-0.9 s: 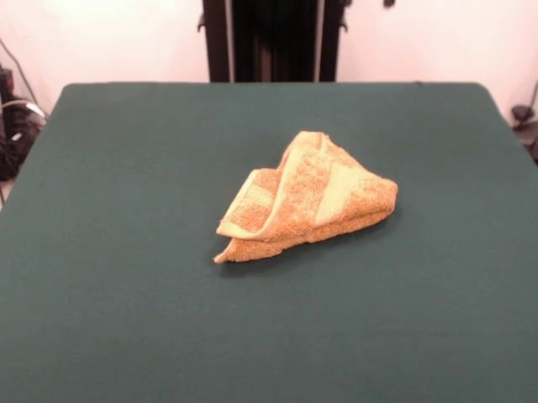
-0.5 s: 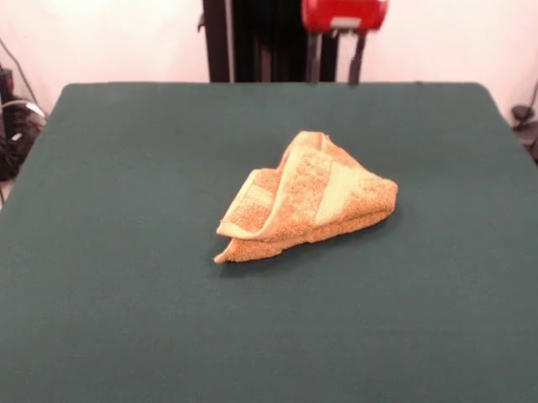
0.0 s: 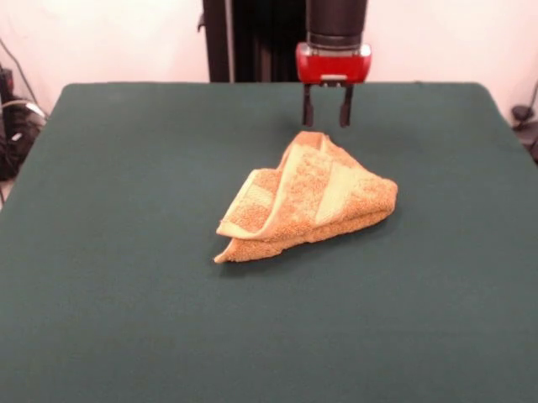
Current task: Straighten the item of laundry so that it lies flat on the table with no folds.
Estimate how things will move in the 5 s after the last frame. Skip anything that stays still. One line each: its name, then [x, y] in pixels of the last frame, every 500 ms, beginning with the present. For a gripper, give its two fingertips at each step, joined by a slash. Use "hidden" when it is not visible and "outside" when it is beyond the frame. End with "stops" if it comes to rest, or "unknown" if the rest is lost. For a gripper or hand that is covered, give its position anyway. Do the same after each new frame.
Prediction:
gripper: [344, 125]/[318, 125] [355, 126]/[329, 127] [360, 124]/[334, 124] [364, 124]/[338, 123] [363, 116]/[336, 115] [366, 103]/[339, 103] [357, 105]/[328, 104] [276, 116]/[245, 113] [199, 166]/[168, 160] [197, 202]/[168, 198] [225, 192]/[194, 189]

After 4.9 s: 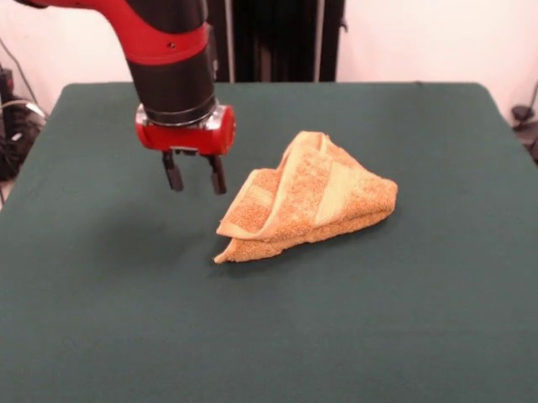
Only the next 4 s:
gripper: [220, 193]/[189, 190] [240, 184]/[207, 182] [252, 180]/[218, 179] [265, 180]/[231, 179] [269, 180]/[235, 180] [264, 172]/[232, 172] [264, 159]/[236, 159] [286, 132]/[257, 132] [349, 100]/[319, 103]

